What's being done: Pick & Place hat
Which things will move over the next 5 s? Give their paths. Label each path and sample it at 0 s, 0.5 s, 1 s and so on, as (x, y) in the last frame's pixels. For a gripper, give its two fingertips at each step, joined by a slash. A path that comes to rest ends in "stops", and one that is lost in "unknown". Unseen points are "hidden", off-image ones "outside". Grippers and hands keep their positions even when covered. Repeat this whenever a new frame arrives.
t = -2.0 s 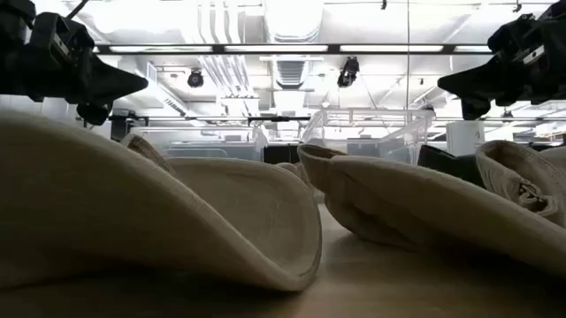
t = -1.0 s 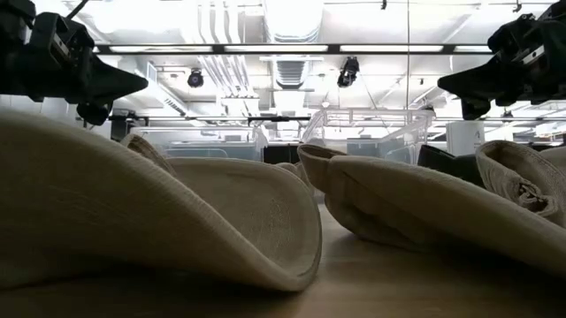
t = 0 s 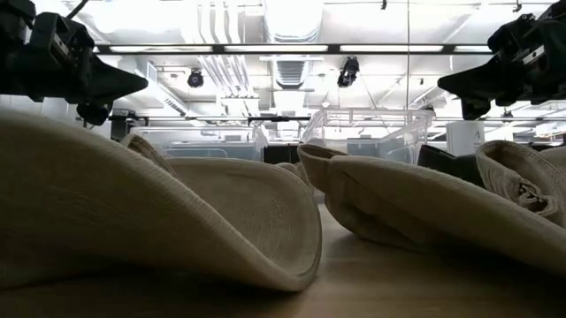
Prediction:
dark green cap: (473, 175) (473, 175) (473, 175) (473, 175) (473, 175) (473, 175) (473, 175) (473, 175) (462, 171) (508, 151) (477, 91)
tan cap: (447, 203) (447, 203) (447, 203) (447, 203) (447, 203) (447, 203) (447, 203) (447, 203) (430, 210) stops
robot's right gripper: (437, 83)/(437, 83) (437, 83)/(437, 83) (461, 38)/(461, 38) (478, 17)/(474, 23) (497, 77)/(496, 101) (547, 116)/(564, 133) outside outside outside outside outside

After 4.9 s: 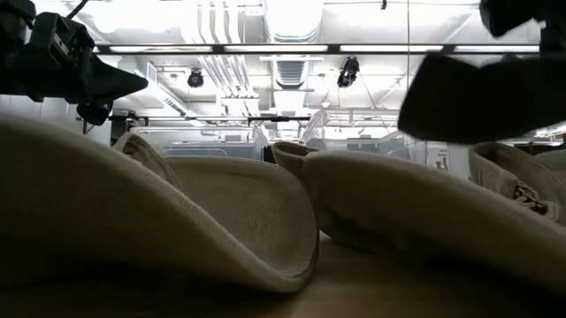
dark green cap: (491, 99) (423, 57) (376, 51) (359, 99) hidden hidden hidden hidden hidden hidden hidden
robot's left gripper: (143, 91)/(143, 91) (143, 91)/(143, 91) (143, 92)/(143, 92) (143, 92)/(143, 92) (143, 92)/(143, 92) (143, 91)/(143, 91) (143, 92)/(143, 92) (143, 91)/(143, 91) (143, 91)/(143, 91) (143, 90)/(143, 90) (147, 66)/(147, 66)
robot's right gripper: outside (462, 26)/(462, 26) (410, 28)/(410, 28) (392, 81)/(393, 81) (390, 102)/(391, 102) (383, 95)/(396, 103) (380, 80)/(390, 90) (387, 31)/(387, 32) outside outside outside

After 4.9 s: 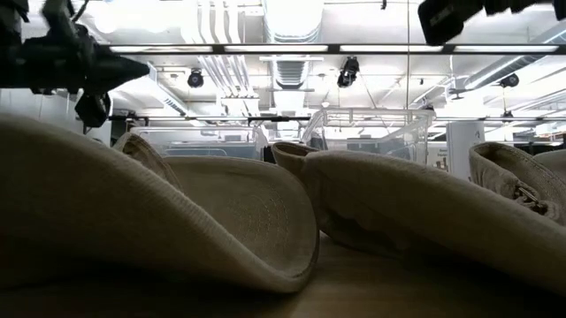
dark green cap: hidden hidden hidden hidden hidden hidden hidden hidden (92, 108) (129, 109) (175, 110)
robot's left gripper: (147, 75)/(147, 75) (146, 54)/(146, 54) (162, 64)/(169, 48) (153, 87)/(159, 68) (56, 123)/(74, 108) outside/(10, 147) outside outside (109, 92)/(109, 92) (179, 52)/(179, 51) (199, 35)/(199, 35)
robot's right gripper: outside (438, 29)/(438, 29) (435, 15)/(435, 15) (431, 16)/(431, 16) (432, 23)/(432, 23) (433, 26)/(433, 26) (433, 26)/(433, 26) (433, 26)/(433, 26) (409, 10)/(409, 10) outside/(344, 1) (249, 14)/(257, 27)

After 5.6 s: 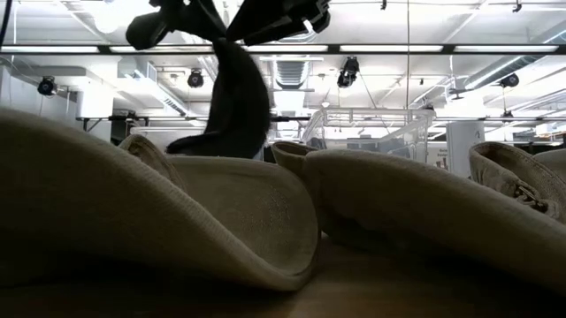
dark green cap: (230, 111) (221, 104) (196, 93) (182, 94) (231, 48) (318, 25) (352, 75) (350, 105) (351, 119) (356, 134) (361, 150)
tan cap: (145, 208) (145, 208) (145, 208) (150, 211) (154, 221) stops
robot's left gripper: (227, 39)/(227, 39) (233, 30)/(233, 30) (233, 29)/(235, 27) (229, 18)/(240, 6) outside outside outside outside stops
robot's right gripper: (231, 36)/(247, 41) (243, 56)/(254, 59) (249, 66)/(249, 66) (250, 73)/(250, 73) (278, 40)/(278, 40) (357, 10)/(357, 10) (390, 60)/(390, 61) (384, 90)/(384, 91) (374, 89)/(385, 99) (377, 38)/(393, 66) outside/(404, 34)

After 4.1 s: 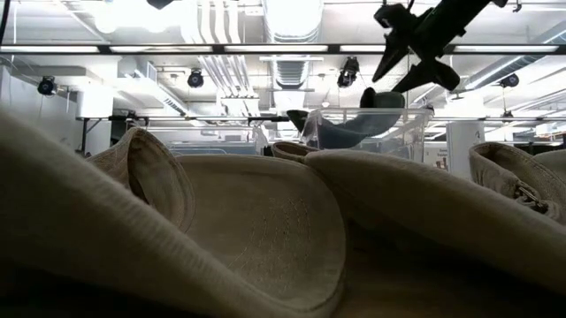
dark green cap: (352, 121) (357, 137) (362, 153) (364, 159) (364, 159) hidden hidden (364, 159) stops
tan cap: (433, 207) (433, 207) (433, 207) (433, 207) (434, 197) (436, 174) (435, 147) (423, 107) (399, 40) (374, 5) (361, 2)
tan cap: (155, 225) (155, 225) (155, 225) (155, 225) (157, 227) (163, 233) (168, 237) stops
robot's left gripper: outside outside outside outside outside (229, 8)/outside (229, 11)/outside (228, 17)/(237, 2) (228, 16)/(237, 2) (234, 8)/outside outside
robot's right gripper: (373, 81)/(387, 95) (380, 29)/(395, 59) outside/(415, 31) outside/(488, 62) outside outside outside (501, 97)/(501, 97) (444, 10)/(444, 10) outside outside

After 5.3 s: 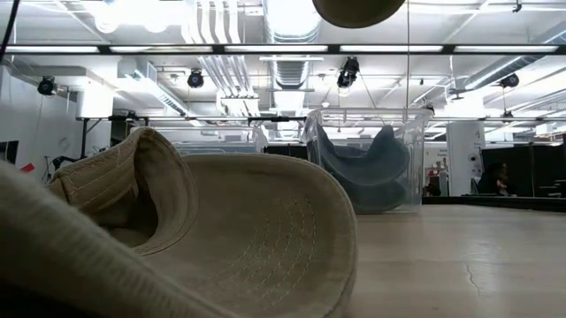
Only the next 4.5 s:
tan cap: (358, 0) (350, 0) (341, 0) (314, 2) (270, 7) (226, 35) (214, 83) (204, 114) (194, 144) (191, 161)
robot's left gripper: outside outside outside outside outside (191, 13)/(191, 13) (189, 55)/(189, 55) (197, 79)/(197, 79) (193, 84)/(193, 85) (189, 85)/(190, 88)
robot's right gripper: outside outside outside outside outside outside outside/(410, 19) (421, 6)/(411, 25) (422, 13)/(413, 33) (422, 14)/(413, 33)

